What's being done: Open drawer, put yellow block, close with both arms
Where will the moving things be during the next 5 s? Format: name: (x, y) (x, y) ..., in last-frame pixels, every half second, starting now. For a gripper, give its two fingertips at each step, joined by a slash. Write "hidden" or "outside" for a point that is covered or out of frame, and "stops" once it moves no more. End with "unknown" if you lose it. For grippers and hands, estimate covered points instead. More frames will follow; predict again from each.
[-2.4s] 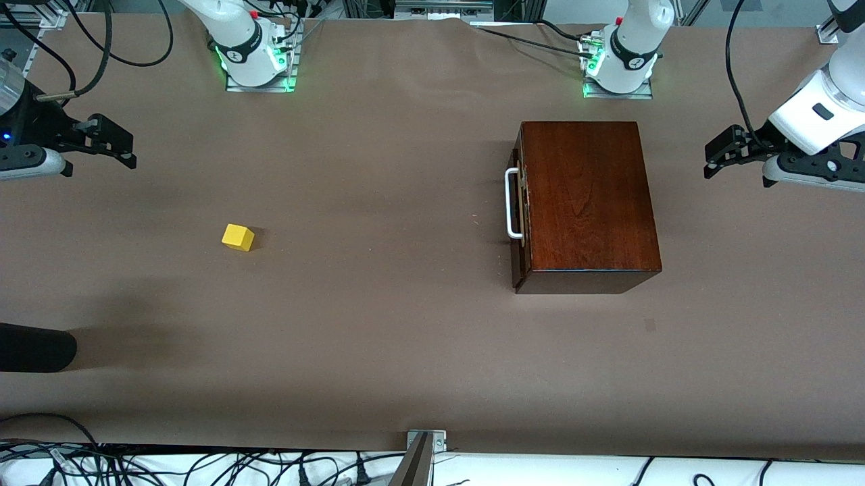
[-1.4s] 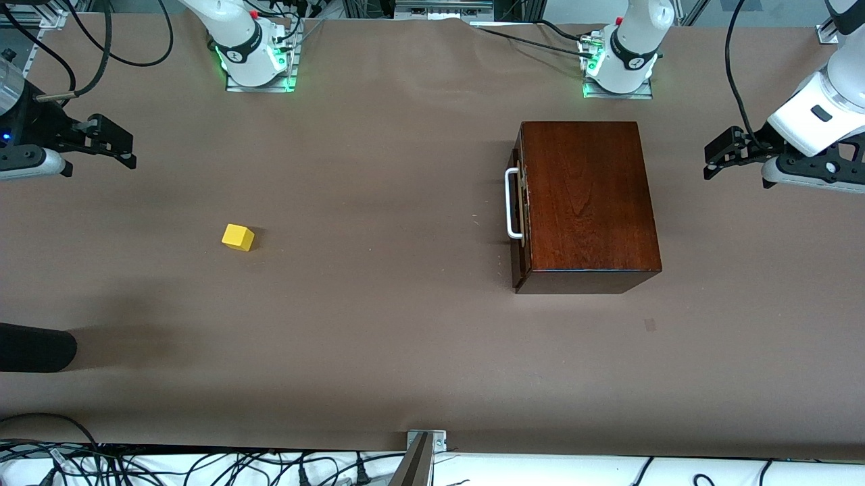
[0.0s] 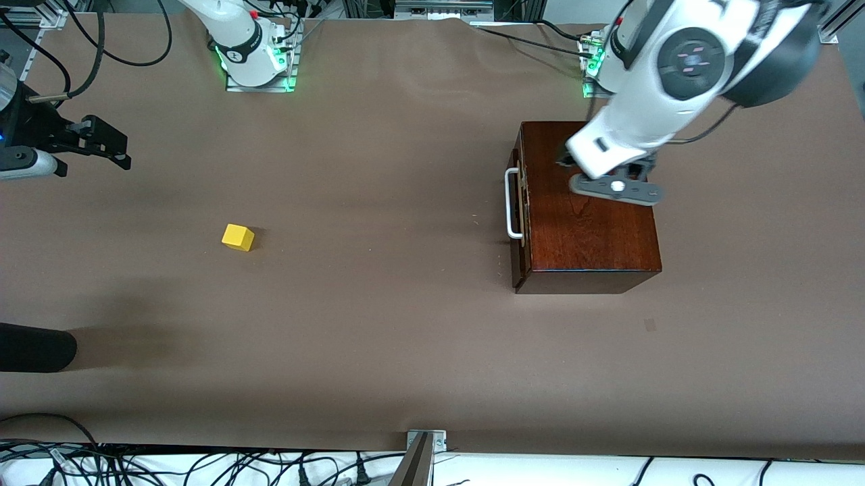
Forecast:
wooden drawer with white handle: (538, 204) (538, 204) (538, 204) (538, 204) (536, 204) (530, 204) (523, 204) (509, 204) (506, 204) stops
robot's left gripper: (570, 165)/(618, 173) (489, 179)/(533, 184) (481, 195)/(520, 198) (479, 197)/(516, 199) (477, 195)/(513, 196) (473, 195)/(508, 196) (458, 195)/(493, 196) (438, 195)/(474, 196) (435, 195)/(471, 196) stops
robot's right gripper: (68, 171)/(127, 165) (68, 171)/(126, 165) (68, 172)/(126, 166) (63, 176)/(122, 170) (55, 187)/(113, 183) (63, 193)/(121, 189) (89, 198)/(145, 190) (126, 216)/(175, 209) (163, 235)/(205, 232) (192, 244)/(230, 243) (204, 246)/(240, 247)

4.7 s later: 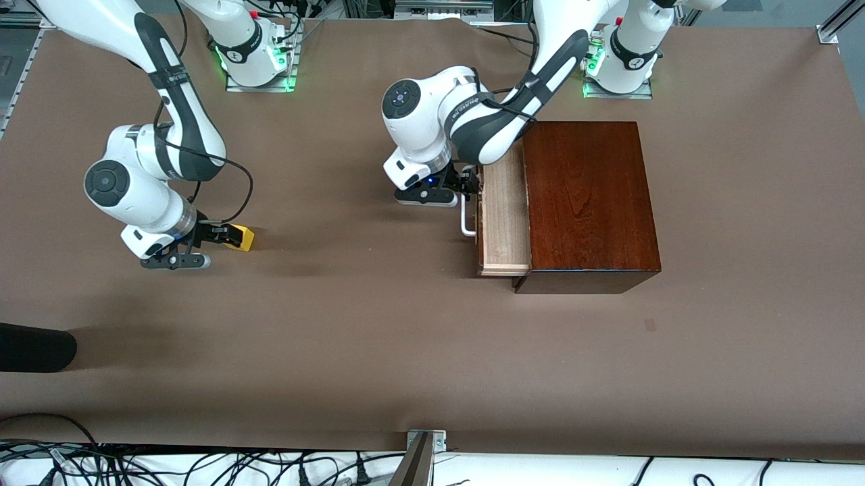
yellow block: (238, 238) (238, 238) (237, 238) (239, 237) (270, 232) (301, 228) (374, 205) (442, 175) (498, 152) (500, 164) (499, 175)
robot's left gripper: (430, 193)/(466, 195) (431, 193)/(466, 195) (441, 188)/(476, 189) (461, 168)/(504, 168) (559, 178)/(614, 180) (675, 197)/(733, 204) (698, 178)/(753, 181) (696, 175)/(752, 179) (689, 174)/(745, 178) stops
robot's right gripper: (199, 244)/(236, 244) (208, 248)/(243, 249) (215, 241)/(249, 242) (224, 241)/(244, 242) (239, 243)/(260, 242) (287, 235)/(309, 228) (371, 211)/(390, 195) (458, 180)/(470, 162) (499, 160)/(505, 142) (502, 175)/(505, 158) (502, 184)/(503, 167)

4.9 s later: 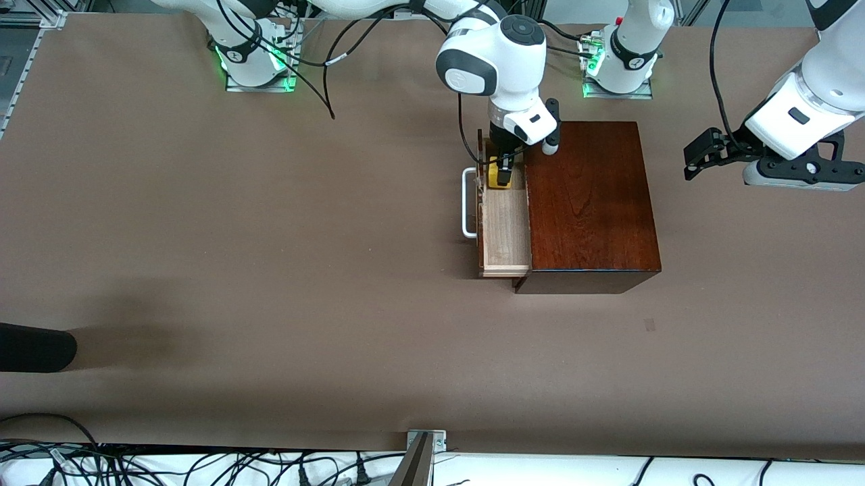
robot's left gripper: (690, 173)/(745, 177) (689, 172)/(745, 177) (688, 172)/(744, 177) (688, 172)/(744, 177) (679, 157)/(733, 163) (617, 124)/(660, 154) (561, 158)/(580, 202) (470, 150)/(491, 190) (429, 171)/(445, 208) (442, 183)/(441, 219) (479, 181)/(478, 218)
robot's right gripper: (503, 184)/(504, 167) (500, 188)/(500, 171) (498, 193)/(498, 171) (508, 193)/(511, 162) (454, 210)/(470, 175) (319, 269)/(362, 231) (163, 222)/(219, 192) (106, 183)/(162, 164) (87, 185)/(143, 169) (86, 172)/(142, 163) (87, 169)/(143, 160)

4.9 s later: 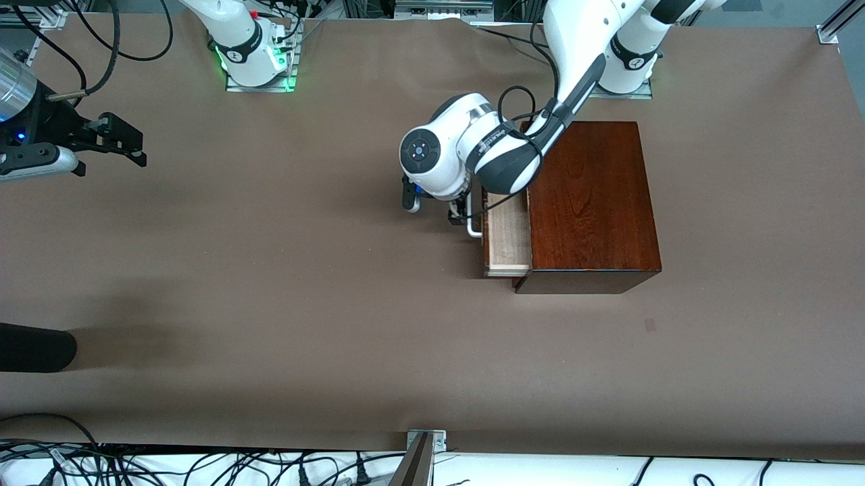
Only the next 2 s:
wooden drawer with white handle: (506, 204) (537, 204) stops
robot's left gripper: (467, 178)/(465, 215) (502, 189)/(503, 226) (498, 187)/(499, 225) (538, 175)/(550, 220) (655, 208)/(696, 248)

